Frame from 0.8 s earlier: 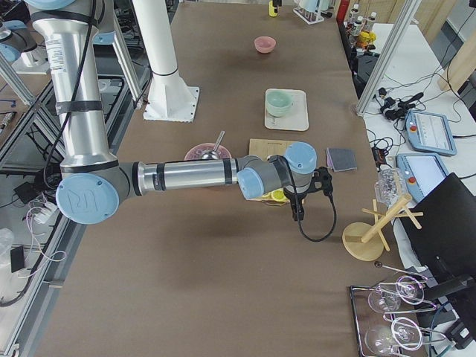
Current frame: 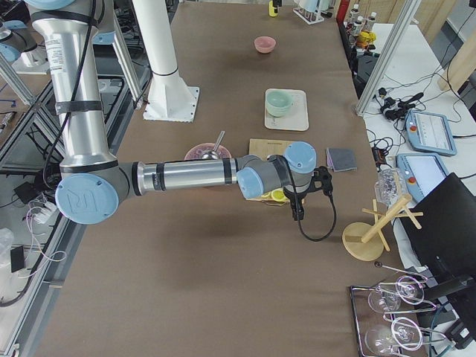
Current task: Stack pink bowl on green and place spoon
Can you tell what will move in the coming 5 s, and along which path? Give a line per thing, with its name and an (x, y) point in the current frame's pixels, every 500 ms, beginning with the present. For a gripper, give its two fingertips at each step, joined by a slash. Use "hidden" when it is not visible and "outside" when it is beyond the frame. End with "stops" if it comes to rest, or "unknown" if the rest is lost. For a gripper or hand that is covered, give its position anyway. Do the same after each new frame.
small pink bowl: (265, 45) (265, 45) (265, 45) (265, 45) (265, 45) (266, 45) (272, 47) (279, 48) (283, 56) (284, 74) (280, 88)
left gripper: (276, 13)/(276, 10) (276, 13)/(276, 10) (276, 13)/(276, 11) (274, 15)/(274, 13) (271, 26)/(271, 23) (269, 35)/(269, 32) (274, 39)/(275, 36) (280, 42)/(281, 40) (284, 51)/(284, 49) (284, 67)/(284, 65) (281, 79)/(282, 77)
right gripper: (298, 221)/(297, 216) (296, 222)/(296, 217) (295, 218)/(294, 214) (294, 215)/(293, 210) (292, 214)/(292, 209) (292, 211)/(291, 206) (294, 200)/(293, 196) (296, 190)/(295, 186) (294, 177)/(294, 172) (289, 164)/(289, 159) (286, 164)/(286, 159)

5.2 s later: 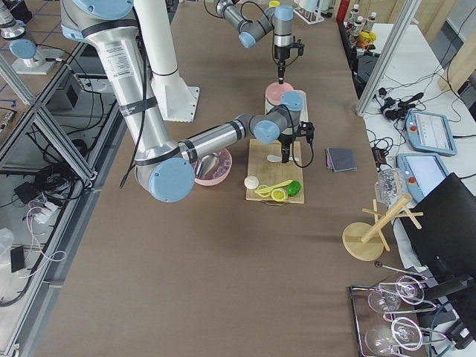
white spoon: (281, 158) (281, 158) (281, 152) (283, 132) (284, 111) (285, 96) (284, 100) stops
left gripper: (280, 85)/(281, 83) (280, 84)/(281, 82) (281, 80)/(281, 77) (284, 65)/(284, 62) (286, 51)/(287, 48) (290, 38)/(290, 35) (295, 30)/(295, 28) (295, 25)/(295, 23) (291, 21)/(291, 19) (287, 17)/(287, 15) (286, 17)/(286, 15)
right gripper: (285, 164)/(285, 159) (287, 166)/(287, 161) (289, 161)/(289, 156) (290, 139)/(290, 135) (290, 116)/(290, 114) (293, 107)/(293, 105) (306, 149)/(306, 145) (313, 186)/(313, 182) (315, 219)/(315, 214) (318, 251)/(317, 246) (317, 252)/(317, 247)

